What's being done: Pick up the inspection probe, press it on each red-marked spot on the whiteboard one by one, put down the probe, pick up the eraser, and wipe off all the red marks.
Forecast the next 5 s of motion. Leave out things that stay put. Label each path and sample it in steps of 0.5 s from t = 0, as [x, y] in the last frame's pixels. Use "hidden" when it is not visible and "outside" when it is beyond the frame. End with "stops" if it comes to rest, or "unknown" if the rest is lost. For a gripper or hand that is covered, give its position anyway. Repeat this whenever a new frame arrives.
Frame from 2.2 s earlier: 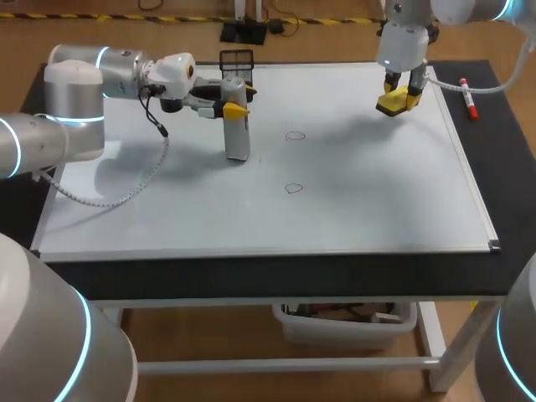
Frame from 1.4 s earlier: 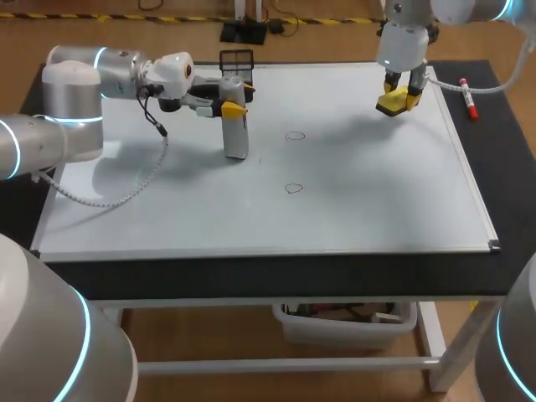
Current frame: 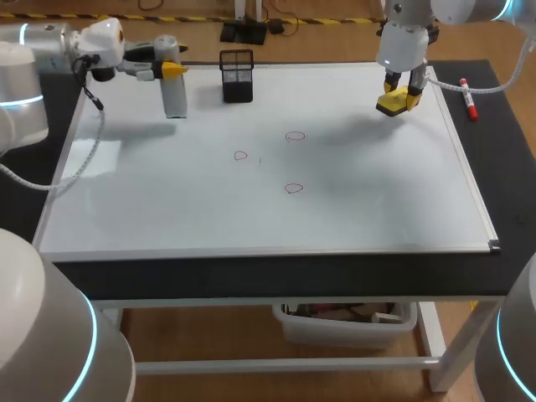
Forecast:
grey inspection probe: [171, 77] [159, 72] [146, 67] [139, 64] stops
yellow whiteboard eraser: [398, 100] [398, 100] [398, 100] [387, 102] [359, 106] [325, 115] [299, 124] [273, 134] [253, 141] [235, 148] [232, 154]
robot's left gripper: [181, 56] [154, 45] [147, 42] stops
robot's right gripper: [401, 100] [401, 100] [401, 100] [396, 101] [363, 106] [327, 114] [291, 123] [273, 131] [250, 139] [236, 144] [232, 150]

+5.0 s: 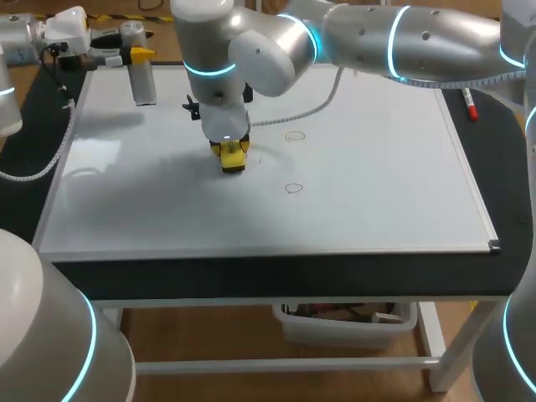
yellow whiteboard eraser: [232, 154] [234, 156] [242, 155] [250, 152] [252, 147] [245, 147] [235, 152] [229, 156] [231, 156] [239, 156] [251, 154]
robot's right gripper: [232, 150] [234, 151] [243, 151] [257, 150] [254, 143] [250, 139] [233, 147] [229, 152] [231, 154] [240, 153] [251, 153]

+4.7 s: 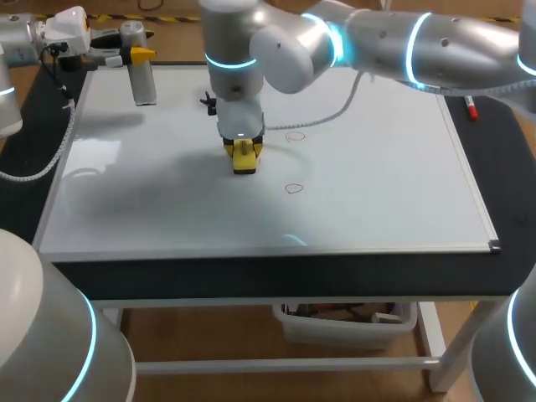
yellow whiteboard eraser: [244, 156] [256, 152] [264, 145] [271, 137] [281, 130] [302, 124] [328, 121] [358, 119] [370, 116] [370, 115] [382, 108]
robot's right gripper: [246, 153] [257, 149] [268, 134] [279, 127] [279, 127] [302, 123] [337, 121] [367, 120] [375, 114] [373, 113] [383, 109]

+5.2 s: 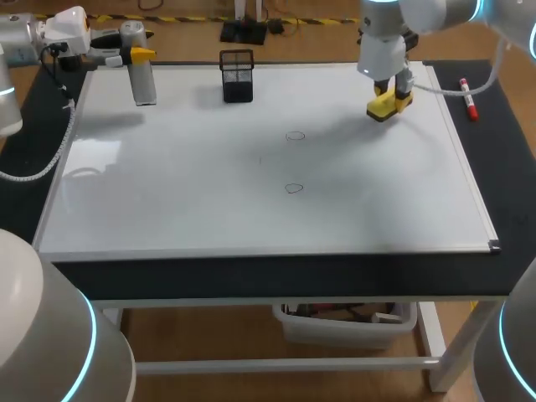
grey inspection probe: [139, 64] [139, 64] [143, 64] [165, 66] [203, 73] [245, 81] [276, 87] [288, 91] [291, 96] stops
yellow whiteboard eraser: [389, 104] [406, 98] stops
robot's left gripper: [147, 42] [147, 42] [148, 41] [171, 47] [211, 52] [256, 61] [288, 67] [301, 72] [304, 77] [305, 80] [305, 82]
robot's right gripper: [393, 103] [410, 96] stops

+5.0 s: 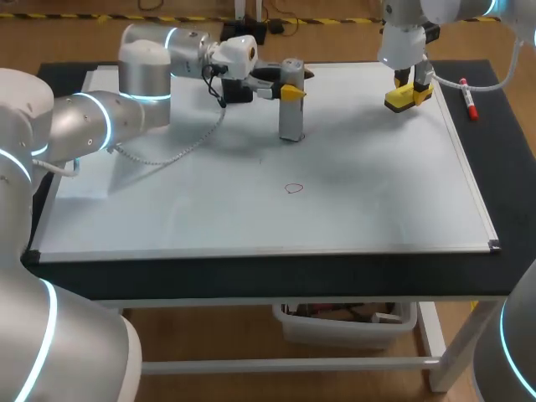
grey inspection probe: [291, 100] [291, 100] [266, 79] [222, 64] [172, 60] [149, 64] [141, 64] stops
yellow whiteboard eraser: [409, 96] [409, 96] [409, 96] [409, 96] [409, 96] [409, 96] [409, 96] [393, 98] [351, 107] [314, 120] [292, 127]
robot's left gripper: [305, 82] [304, 81] [284, 57] [232, 45] [181, 41] [156, 44] [148, 43] stops
robot's right gripper: [411, 96] [411, 96] [411, 96] [411, 96] [411, 96] [411, 96] [411, 96] [397, 96] [354, 107] [316, 117] [294, 124]

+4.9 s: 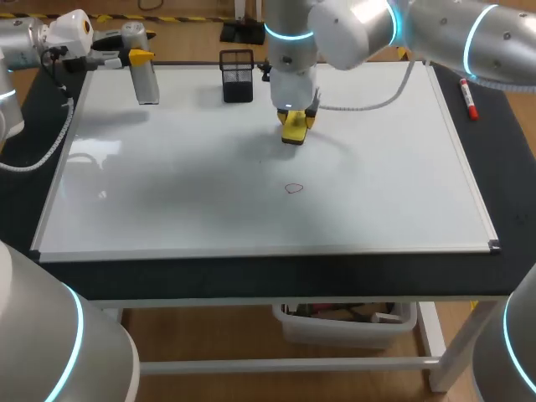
yellow whiteboard eraser: [296, 126] [280, 132] [281, 138] [284, 138] [294, 136] [307, 136] [311, 133] [294, 123] [295, 128] [295, 133] [296, 136]
robot's right gripper: [298, 123] [282, 129] [282, 135] [286, 136] [296, 134] [309, 134] [313, 130] [296, 120] [285, 133] [290, 134] [306, 135]

